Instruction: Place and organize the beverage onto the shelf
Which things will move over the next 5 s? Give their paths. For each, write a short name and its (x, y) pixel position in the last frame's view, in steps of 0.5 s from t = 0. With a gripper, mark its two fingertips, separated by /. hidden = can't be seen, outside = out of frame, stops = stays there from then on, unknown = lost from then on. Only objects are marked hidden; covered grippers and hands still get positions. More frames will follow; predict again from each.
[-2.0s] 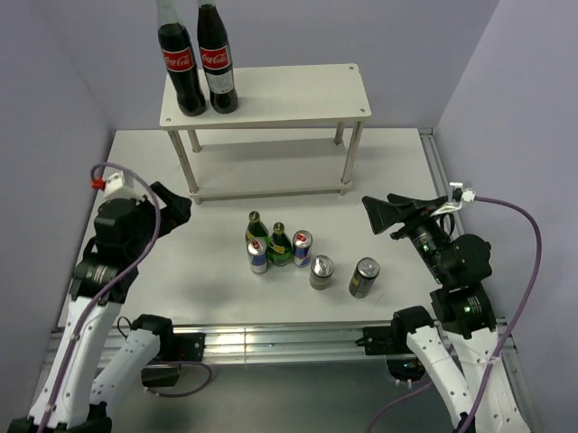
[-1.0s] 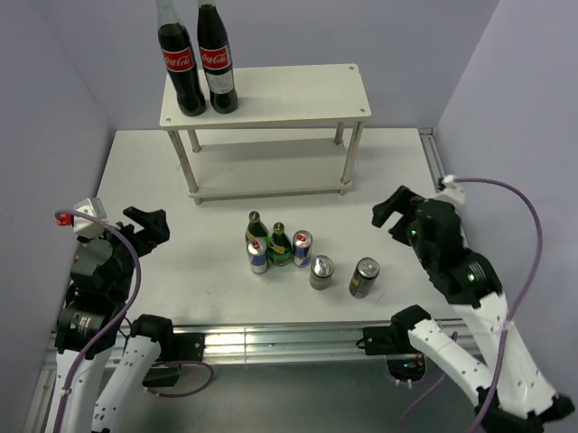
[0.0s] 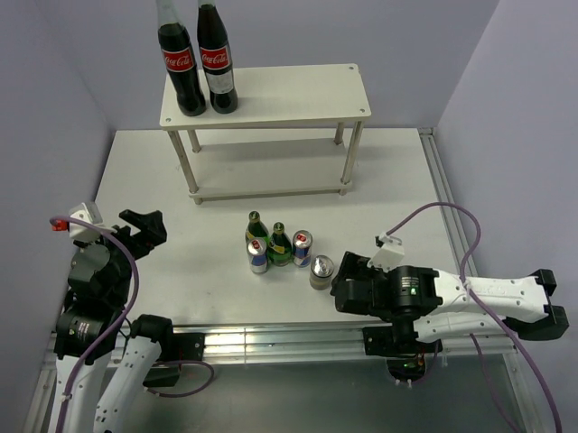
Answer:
robot's right gripper: (335, 281)/(367, 290) (334, 291)/(367, 301) (351, 282)/(380, 297) (352, 274)/(381, 288) (351, 268)/(379, 282) (356, 262)/(379, 274) (357, 261)/(376, 269) (352, 257)/(370, 264) (348, 251)/(367, 258) (350, 233)/(369, 241) (339, 207)/(361, 213)

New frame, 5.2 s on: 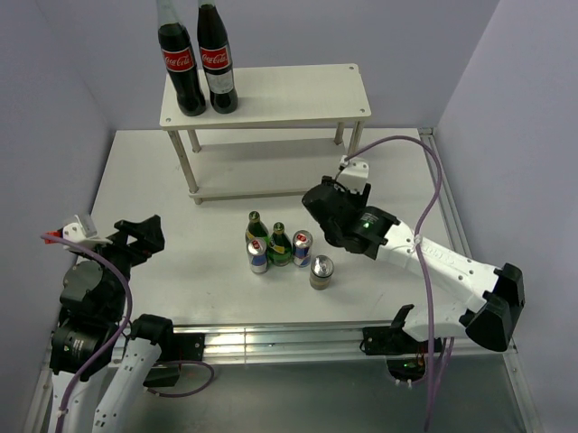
black can with yellow band: hidden (318, 147) (301, 103) hidden hidden hidden hidden hidden hidden (301, 71) (302, 72)
robot's right gripper: (330, 197)/(352, 200) (303, 147)/(327, 148) (284, 102)/(310, 102) (278, 91)/(302, 90) (274, 91)/(298, 89) (274, 89)/(297, 87) (272, 88)/(302, 87) (279, 78)/(309, 79) (279, 77)/(302, 78) (288, 84)/(311, 87) (287, 87)/(314, 91)

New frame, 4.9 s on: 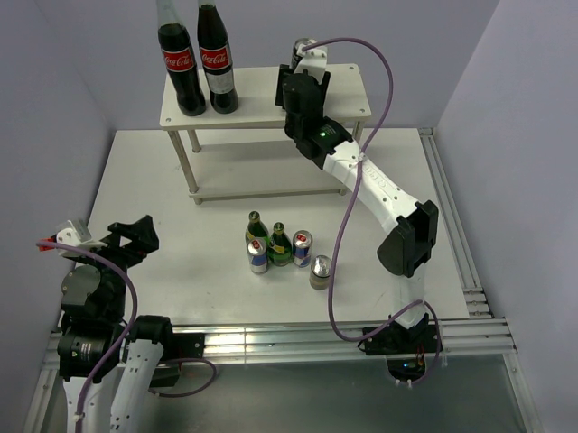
black can with yellow band: (322, 272) (322, 272) (322, 272) (322, 272) (322, 272) (322, 272) (322, 272) (322, 272) (325, 262) (337, 213) (351, 127)
robot's right gripper: (288, 86)/(312, 89) (282, 94)/(316, 97) (280, 125)/(317, 123) (314, 251)/(345, 247) (316, 293)/(349, 293) (314, 289)/(345, 290) (310, 274)/(341, 277) (311, 263)/(338, 268) (314, 263)/(336, 265) (318, 212)/(341, 212) (333, 117)/(361, 117)

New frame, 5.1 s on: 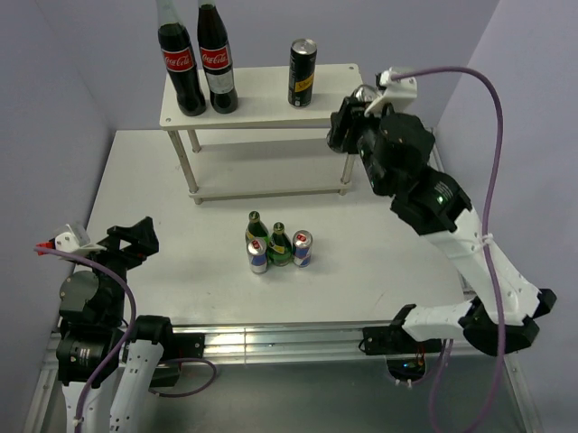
black can with yellow band: (352, 117) (351, 95) (343, 84) (336, 75) (335, 71) (333, 68) (335, 69) stops
robot's right gripper: (334, 113)/(362, 113) (340, 91)/(364, 95) (328, 68)/(353, 72) (325, 72)/(349, 74) (324, 69)/(347, 70) (319, 71)/(350, 73) (320, 84)/(350, 86) (325, 89)/(360, 93) (311, 134)/(347, 135) (316, 224)/(348, 224) (306, 271)/(334, 269)

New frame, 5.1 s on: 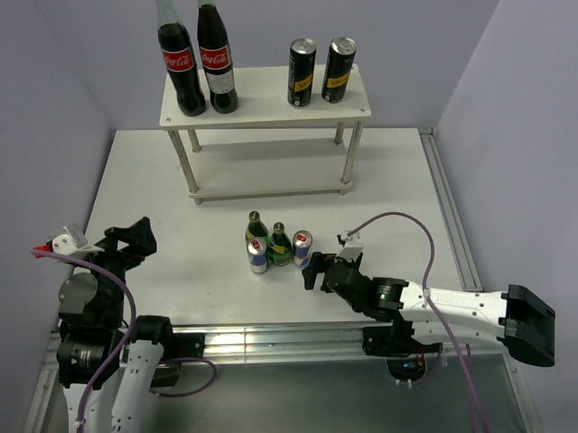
blue and silver Red Bull can: (303, 248) (303, 247) (304, 243) (309, 233) (324, 195) (333, 160) hidden hidden hidden (322, 156) (322, 156)
robot's right gripper: (304, 270)/(331, 269) (294, 260)/(322, 260) (292, 246)/(320, 247) (294, 236)/(312, 237) (312, 188)/(331, 193) (321, 160)/(339, 166) (313, 153)/(331, 157) (314, 157)/(331, 161) (310, 157)/(334, 163) (309, 168)/(338, 173) (312, 208)/(341, 213)

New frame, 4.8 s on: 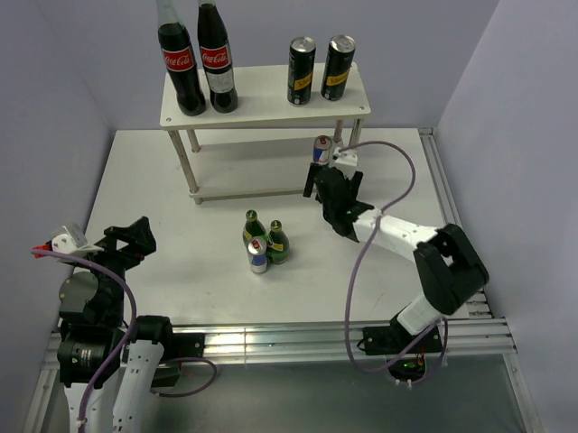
blue and silver Red Bull can: (257, 255) (257, 255) (257, 255) (257, 255) (257, 255) (257, 255) hidden hidden (231, 252) (223, 234) hidden
robot's left gripper: (114, 233)/(143, 217) (119, 230)/(149, 216) (160, 222)/(185, 214) (213, 203)/(244, 199) (237, 269)/(269, 270) (235, 266)/(266, 263) (239, 262)/(268, 259) (242, 258)/(261, 256) (233, 262)/(251, 260) (226, 243)/(246, 239) (219, 187)/(239, 185)
robot's right gripper: (313, 181)/(342, 186) (299, 239)/(327, 238) (286, 262)/(313, 258) (301, 261)/(330, 259) (321, 259)/(349, 259) (324, 261)/(352, 262) (322, 263)/(351, 263) (310, 265)/(339, 262) (298, 267)/(327, 263) (299, 265)/(328, 262) (305, 267)/(333, 266)

